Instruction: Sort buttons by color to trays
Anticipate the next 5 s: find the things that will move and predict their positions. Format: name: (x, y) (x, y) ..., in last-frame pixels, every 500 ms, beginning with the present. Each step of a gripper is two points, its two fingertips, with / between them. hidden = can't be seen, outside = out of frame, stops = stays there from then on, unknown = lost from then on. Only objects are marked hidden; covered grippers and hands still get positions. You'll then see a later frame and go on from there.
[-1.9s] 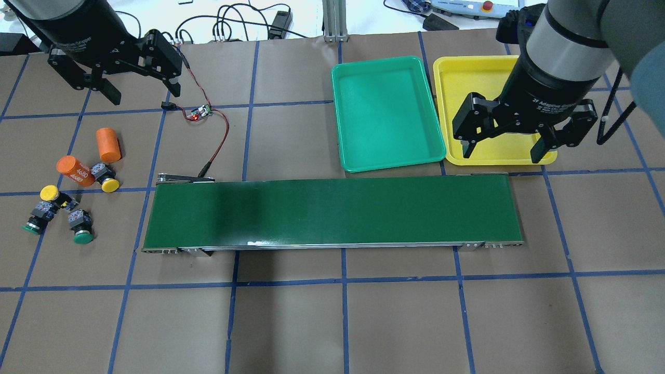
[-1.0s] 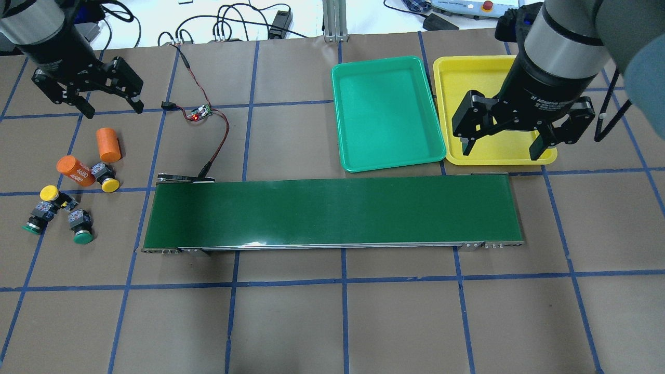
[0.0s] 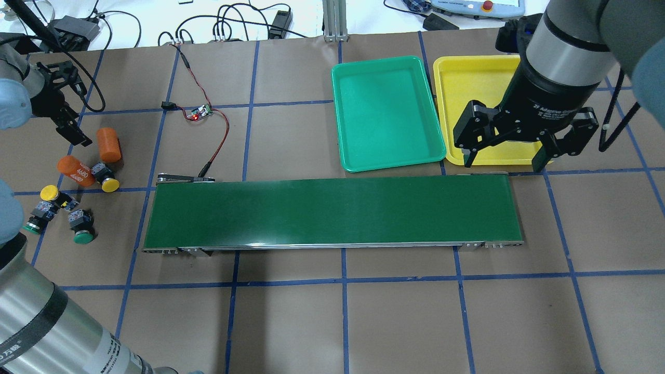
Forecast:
plain orange cylinder: (108, 144) (108, 144) (108, 144) (108, 144) (108, 144) (109, 145) (112, 145) (115, 145) (117, 144) (105, 144) (93, 143)
robot's left gripper: (75, 119)/(88, 143) (86, 130)/(96, 154) (86, 140)/(100, 160) (88, 144)/(105, 160) (88, 138)/(105, 155) (90, 137)/(105, 155) (96, 136)/(111, 155) (100, 136)/(113, 155) (103, 136)/(115, 155) (102, 131)/(113, 150) (78, 136)/(98, 149)

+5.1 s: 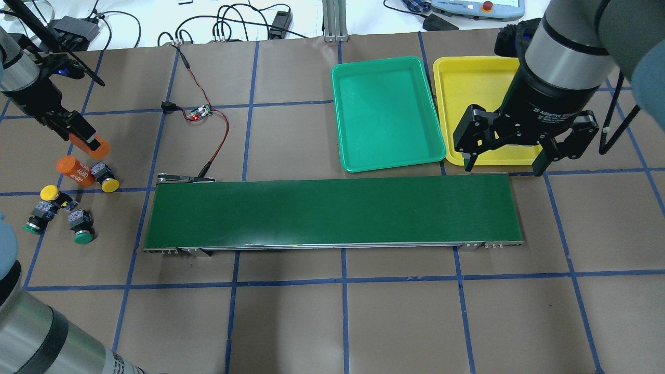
plain orange cylinder: (89, 143) (118, 163) (146, 183) (171, 202) (187, 208) (193, 207) (202, 207) (211, 207) (220, 206) (228, 206) (237, 206)
robot's left gripper: (72, 140)/(96, 148) (79, 167)/(115, 162) (126, 188)/(164, 182) (152, 207)/(189, 201) (168, 213)/(204, 209) (162, 206)/(201, 201) (120, 185)/(158, 175) (47, 142)/(84, 138) (26, 153)/(59, 150) (60, 160)/(89, 156) (72, 165)/(95, 162)

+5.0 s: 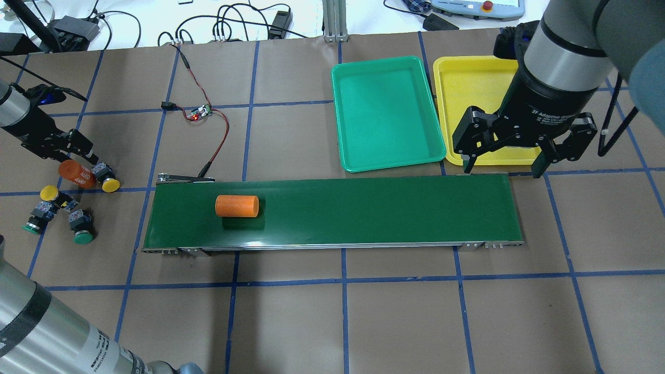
plain orange cylinder: (237, 206) (246, 206) (254, 206) (264, 206) (272, 206) (281, 205) (291, 205) (300, 209) (310, 207) (320, 206) (329, 206)
orange cylinder marked 4680: (77, 173) (75, 173) (75, 173) (72, 171) (90, 170) (134, 198) (164, 201) (181, 208) (198, 206) (219, 206) (239, 206)
robot's left gripper: (73, 165)/(95, 162) (56, 169)/(84, 166) (58, 174)/(86, 171) (60, 171)/(77, 169) (78, 167)/(95, 164) (122, 197)/(142, 195) (153, 199)/(173, 200) (170, 209)/(193, 208) (180, 207)/(219, 205) (205, 202)/(244, 197) (218, 185)/(256, 175)
robot's right gripper: (469, 168)/(531, 173) (469, 172)/(531, 176) (469, 173)/(532, 177) (466, 173)/(527, 177) (466, 173)/(527, 178) (465, 174)/(526, 179) (473, 170)/(534, 176) (474, 168)/(535, 174) (474, 169)/(536, 175) (476, 166)/(539, 172) (482, 161)/(546, 167)

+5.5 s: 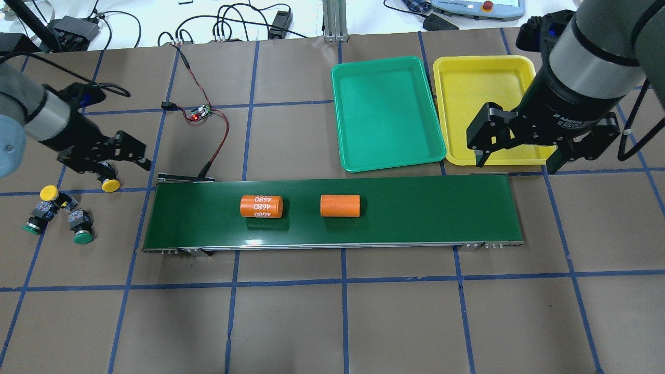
plain orange cylinder: (340, 206) (350, 205) (359, 205) (368, 205) (378, 204) (386, 204) (396, 204) (404, 204) (414, 204) (422, 203) (431, 203)
orange cylinder marked 4680: (262, 207) (271, 207) (280, 206) (289, 206) (298, 206) (306, 206) (315, 206) (323, 205) (332, 205) (341, 205) (350, 205)
yellow push button: (105, 177) (105, 177) (105, 177) (106, 177) (109, 178) (115, 180) (168, 196) (198, 202) (214, 204) (223, 204) (231, 204)
robot's left gripper: (117, 175)/(152, 167) (59, 172)/(94, 159) (75, 176)/(108, 162) (91, 178)/(122, 165) (94, 181)/(111, 176) (100, 179)/(116, 178) (167, 188)/(183, 190) (197, 197)/(213, 200) (161, 179)/(197, 182) (61, 156)/(96, 151) (32, 176)/(63, 174)
robot's right gripper: (481, 161)/(545, 168) (481, 161)/(545, 168) (481, 163)/(546, 169) (480, 162)/(545, 169) (480, 164)/(545, 170) (480, 168)/(545, 174) (479, 177)/(543, 183) stops

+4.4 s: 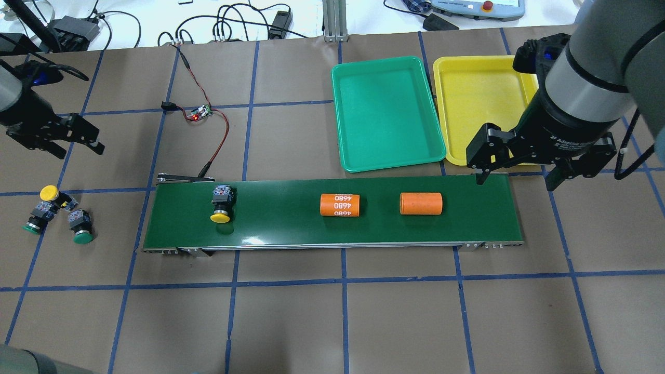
plain orange cylinder: (421, 204) (430, 203) (439, 203) (447, 203) (456, 203) (465, 202) (474, 202) (483, 201) (492, 201) (501, 201) (512, 201)
orange cylinder marked 4680: (340, 205) (349, 205) (358, 205) (366, 205) (375, 204) (384, 204) (393, 204) (402, 204) (410, 203) (419, 203) (429, 203)
yellow push button: (221, 204) (230, 204) (238, 204) (246, 204) (254, 204) (263, 203) (271, 203) (280, 203) (289, 203) (297, 203) (306, 203)
yellow push button: (58, 197) (58, 197) (58, 197) (58, 197) (50, 195) (96, 195) (152, 195) (175, 200) (179, 200) (186, 199) (195, 199)
robot's left gripper: (71, 157)/(106, 153) (34, 173)/(66, 171) (32, 189)/(61, 190) (46, 198)/(74, 201) (45, 200)/(58, 202) (64, 188)/(78, 189) (146, 199)/(160, 197) (169, 206)/(184, 202) (171, 205)/(188, 201) (141, 195)/(181, 184) (64, 194)/(104, 183)

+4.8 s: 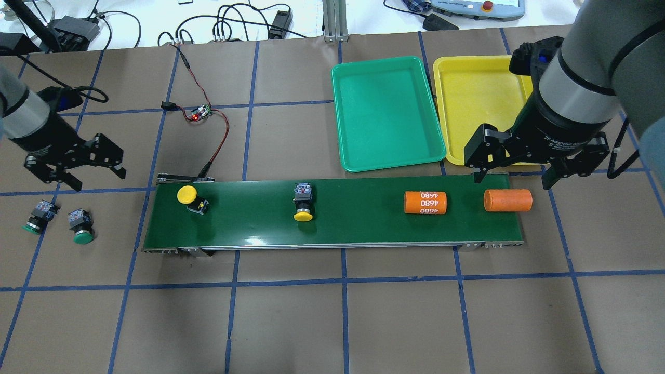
plain orange cylinder: (508, 201) (521, 201) (546, 209) (566, 217) stops
orange cylinder marked 4680: (426, 203) (434, 203) (444, 202) (453, 201) (462, 201) (470, 201) (479, 200) (489, 200) (498, 200) (509, 199) (525, 201)
yellow push button: (303, 203) (312, 203) (321, 202) (329, 202) (337, 202) (346, 202) (366, 190) (401, 166) (437, 141) (472, 117) (488, 118)
yellow push button: (192, 199) (201, 199) (209, 199) (218, 199) (226, 199) (235, 199) (243, 199) (252, 199) (262, 199) (271, 198) (281, 199)
green push button: (81, 226) (81, 226) (81, 226) (87, 224) (112, 213) (138, 202) (157, 199) (169, 204) (181, 210) (192, 213) (202, 213)
robot's left gripper: (84, 188)/(125, 176) (57, 205)/(93, 197) (60, 225)/(95, 214) (72, 229)/(97, 222) (72, 222)/(89, 218) (128, 192)/(143, 191) (158, 200)/(174, 201) (163, 208)/(184, 209) (97, 184)/(134, 180) (20, 197)/(54, 197) (16, 210)/(47, 214)
robot's right gripper: (479, 177)/(541, 183) (473, 174)/(533, 179) (457, 166)/(511, 171) (410, 161)/(457, 160) (362, 166)/(405, 167) (337, 177)/(378, 178) (339, 190)/(376, 189) (358, 192)/(375, 191) (401, 146)/(420, 146) (462, 109)/(480, 108) (479, 113)/(496, 110)

